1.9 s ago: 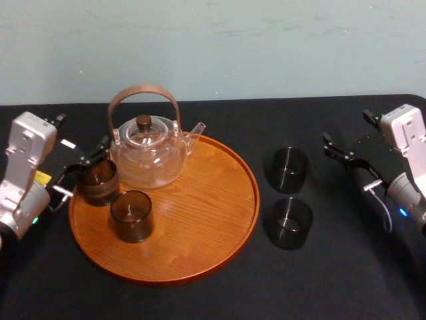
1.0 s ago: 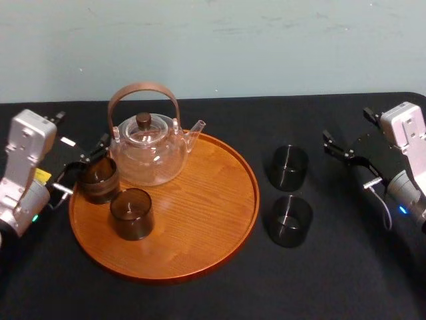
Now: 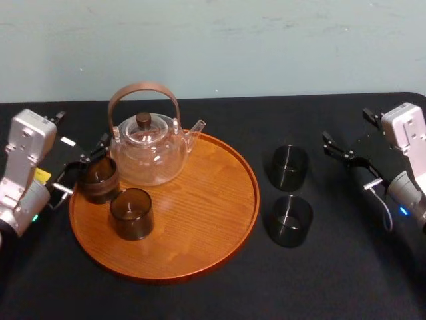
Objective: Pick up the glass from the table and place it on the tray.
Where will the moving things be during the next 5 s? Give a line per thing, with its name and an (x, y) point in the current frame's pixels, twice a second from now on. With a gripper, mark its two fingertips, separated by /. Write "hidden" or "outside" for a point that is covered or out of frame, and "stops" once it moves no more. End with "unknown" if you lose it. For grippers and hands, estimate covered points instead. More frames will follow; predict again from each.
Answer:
robot's right gripper: (328, 130)/(366, 110) (328, 144)/(366, 120) (314, 188)/(349, 159) (302, 216)/(334, 185) (300, 224)/(331, 193) (297, 236)/(326, 205) (293, 239)/(322, 209) (283, 231)/(310, 202) (279, 226)/(305, 198) (271, 224)/(297, 197) (270, 224)/(296, 197)

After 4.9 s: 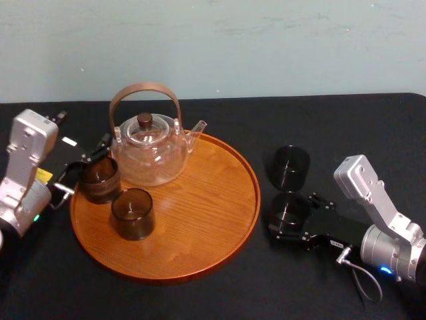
smoky glass cup: (290, 217) (290, 217) (290, 215) (284, 215) (264, 222) (241, 219) (222, 216) (204, 217) (192, 220) (192, 224) (192, 225)
robot's right gripper: (270, 224)/(296, 197) (272, 222)/(295, 197) (272, 221)/(295, 196) (266, 222)/(289, 193) (246, 234)/(267, 201) (223, 231)/(244, 198) (204, 225)/(225, 193) (186, 227)/(207, 195) (174, 229)/(195, 197) (174, 233)/(194, 202) (174, 234)/(195, 201)

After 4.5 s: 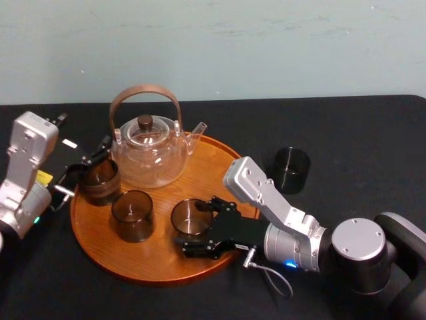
robot's right gripper: (174, 233)/(194, 202) (174, 234)/(195, 201) (174, 231)/(197, 195) (196, 198)/(222, 161) (259, 199)/(286, 167) (302, 181)/(331, 156) (303, 170)/(332, 152) (289, 172)/(318, 154) (282, 168)/(310, 150) (276, 166)/(304, 149) (276, 167)/(304, 150)

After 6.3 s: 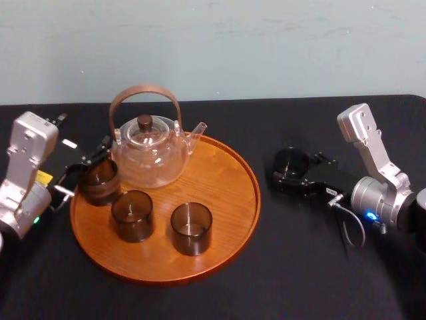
smoky glass cup: (290, 170) (290, 170) (291, 167) (276, 154) (251, 160) (238, 164) (229, 168) (228, 171) (227, 174) (226, 178) (226, 178)
robot's right gripper: (275, 170)/(303, 152) (276, 169)/(302, 153) (277, 166)/(302, 150) (262, 155)/(287, 135) (236, 164)/(260, 141) (224, 168)/(247, 145) (215, 174)/(238, 150) (214, 176)/(237, 153) (214, 177)/(239, 151) (217, 170)/(242, 144) (258, 143)/(286, 117)

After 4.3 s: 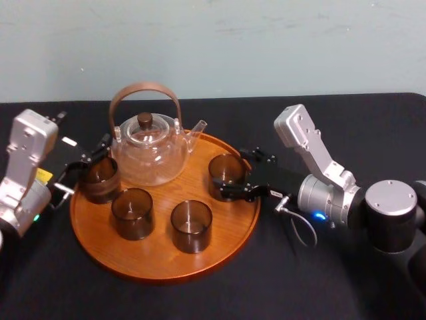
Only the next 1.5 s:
robot's right gripper: (214, 177)/(239, 151) (235, 150)/(262, 123) (295, 134)/(324, 114) (318, 131)/(349, 113)

